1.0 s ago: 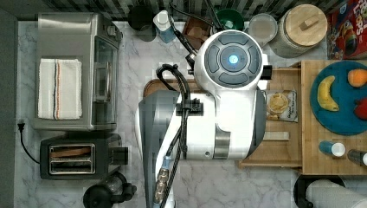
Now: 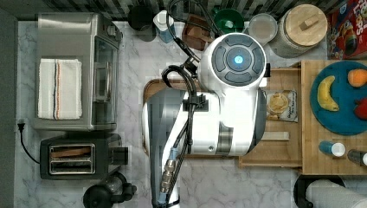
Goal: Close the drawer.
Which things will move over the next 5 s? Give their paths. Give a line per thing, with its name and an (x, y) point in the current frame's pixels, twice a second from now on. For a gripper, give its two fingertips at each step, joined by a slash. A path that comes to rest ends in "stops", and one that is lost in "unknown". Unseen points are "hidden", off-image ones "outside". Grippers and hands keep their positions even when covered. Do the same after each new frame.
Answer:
wooden drawer with black handle: (269, 117) (269, 117) (269, 117) (269, 117) (269, 117) (269, 117) (270, 117) (273, 117) (284, 117) (298, 117) (319, 117)
gripper: (222, 91)/(198, 70) (210, 91)/(184, 76) (191, 103)/(173, 98) (185, 100)/(179, 99) (197, 105)/(192, 105) (209, 103)/(204, 103) (221, 105)/(216, 105) (227, 108)/(222, 108) (232, 112)/(227, 113) (252, 112)/(248, 113) (280, 115)/(275, 115)

